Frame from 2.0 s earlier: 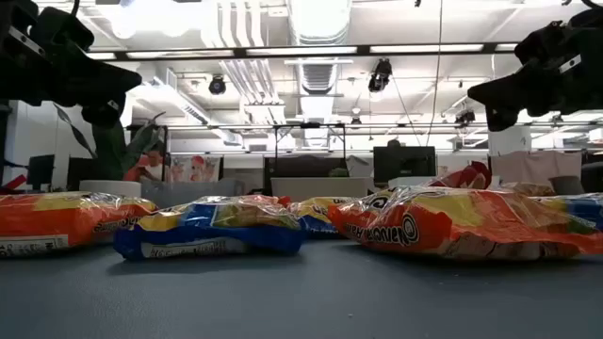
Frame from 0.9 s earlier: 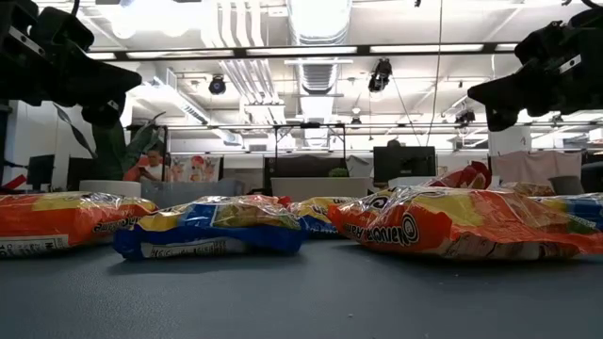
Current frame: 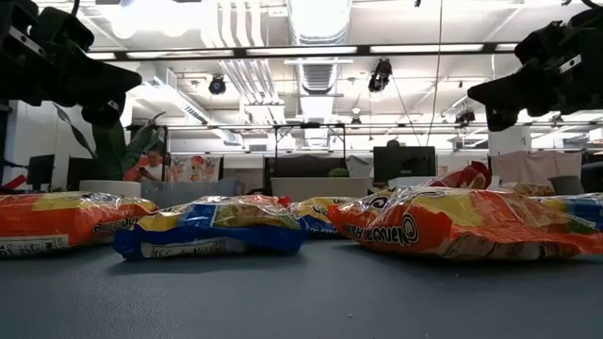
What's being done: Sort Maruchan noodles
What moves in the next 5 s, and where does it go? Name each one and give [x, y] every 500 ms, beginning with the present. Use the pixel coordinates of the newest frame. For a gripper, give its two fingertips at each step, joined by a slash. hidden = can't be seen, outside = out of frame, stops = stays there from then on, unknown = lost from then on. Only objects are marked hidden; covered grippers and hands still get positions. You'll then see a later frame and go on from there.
robot's right gripper: [468, 112]/[468, 112] [468, 112]/[468, 112] [468, 112]/[468, 112] [468, 112]/[468, 112] [465, 113]/[465, 113] [455, 123]/[455, 123] [454, 126]/[454, 126] [453, 124]/[453, 124] [438, 92]/[438, 92] [415, 82]/[415, 82] [407, 74]/[407, 74]

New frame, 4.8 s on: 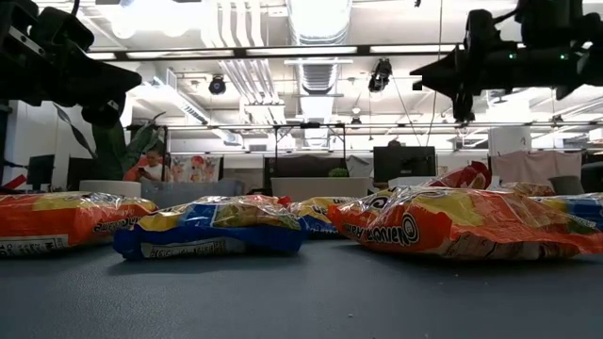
orange ramen packet: [243, 209] [243, 209] [243, 209] [243, 209] [243, 209] [243, 209] [243, 209] [240, 209] [223, 210] [209, 210] [205, 211]
robot's left gripper: [140, 83]/[140, 83] [140, 83]/[140, 83] [140, 83]/[140, 83] [141, 61]/[141, 61] [136, 3]/[136, 3] [174, 53]/[174, 53] [232, 100]/[232, 100] [281, 164]/[281, 164] [287, 200]/[287, 200] [282, 221]/[282, 221] [280, 227]/[280, 227]
robot's right gripper: [407, 77]/[407, 77] [399, 79]/[399, 79] [382, 83]/[382, 83] [352, 88]/[352, 89] [327, 72]/[327, 72] [347, 118]/[347, 118] [356, 133]/[356, 133] [357, 134]/[357, 135] [346, 168]/[361, 183] [320, 183]/[344, 209] [300, 190]/[322, 217]

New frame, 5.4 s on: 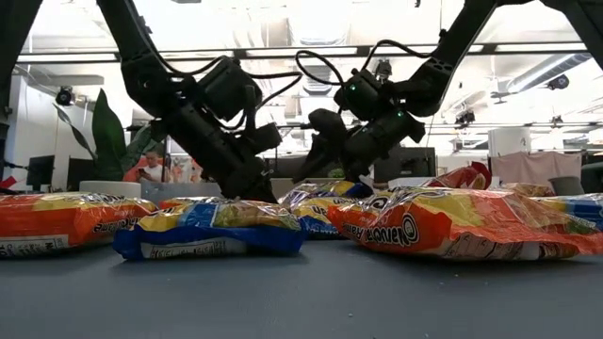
blue and yellow ramen packet: [324, 198] [321, 191] [320, 176] [343, 126] [396, 120] [423, 148] [416, 157] [411, 165] [407, 174] [405, 181] [406, 186]
robot's left gripper: [279, 228]/[279, 228] [280, 219]/[280, 219] [273, 136]/[273, 136] [256, 73]/[256, 73] [252, 80]/[252, 80] stops
robot's right gripper: [296, 182]/[311, 207] [302, 192]/[306, 199] [301, 164]/[303, 167] [337, 116]/[339, 118] [398, 122]/[401, 123] [417, 150]/[420, 151] [407, 155]/[410, 156] [403, 156]/[406, 156] [399, 158]/[404, 159] [393, 170]/[404, 172] [395, 169]/[405, 171]

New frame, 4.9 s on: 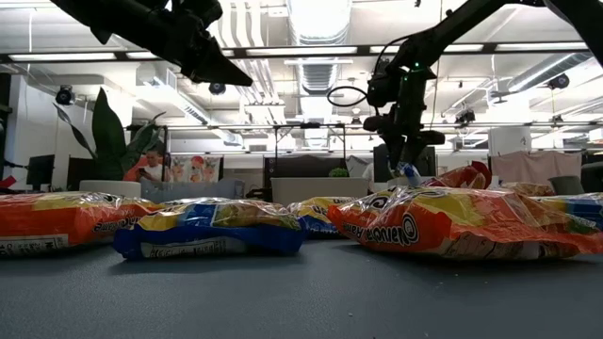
robot's left gripper: [250, 84]/[250, 84] [246, 92]/[246, 92] [246, 92]/[246, 92] [246, 92]/[246, 92] [245, 93]/[245, 93] [243, 96]/[243, 96] [243, 96]/[243, 96] [217, 118]/[217, 118] [205, 158]/[199, 154] [211, 200]/[194, 205] [209, 210]/[199, 225]
robot's right gripper: [396, 169]/[404, 171] [396, 169]/[405, 171] [404, 170]/[404, 170] [403, 164]/[403, 164] [417, 161]/[417, 161] [428, 195]/[428, 195] [418, 184]/[418, 184] [374, 136]/[374, 136] [367, 73]/[367, 73] [372, 79]/[372, 79] [372, 81]/[372, 81]

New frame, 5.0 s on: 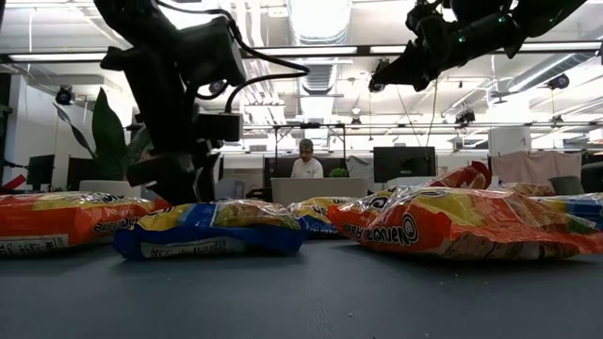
orange ramen packet: [199, 211] [199, 213] [199, 206] [213, 192] [229, 152] [248, 78] [262, 46] [263, 68] [264, 90] [275, 105] [281, 108]
robot's left gripper: [209, 210]/[199, 225] [204, 215]/[199, 223] [207, 204]/[203, 210] [212, 192]/[212, 193] [225, 147]/[225, 147] [236, 74]/[237, 73] [258, 40]/[259, 38] [265, 79]/[266, 79] [260, 88]/[260, 88] [272, 103]/[273, 103] [276, 104]/[277, 103]

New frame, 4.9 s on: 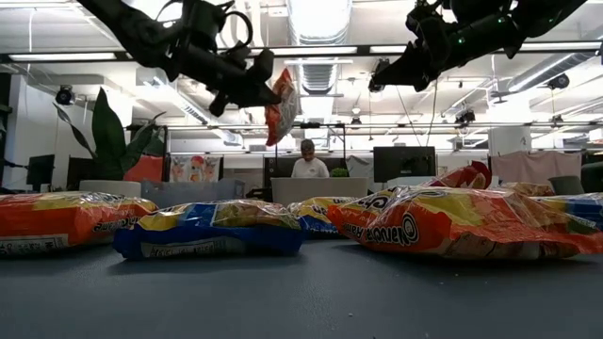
orange ramen packet: [281, 107] [282, 112] [282, 116] [281, 122] [281, 129] [277, 130] [288, 135] [297, 134] [299, 136] [298, 143] [298, 149]
robot's left gripper: [276, 103]/[277, 103] [277, 108]/[278, 108] [277, 111]/[278, 110] [278, 110]/[279, 109] [276, 118]/[277, 117] [272, 114]/[273, 113] [286, 126]/[287, 125] [293, 119]/[295, 118] [294, 120]/[295, 119] [288, 137]/[289, 136] [291, 135]/[293, 134]

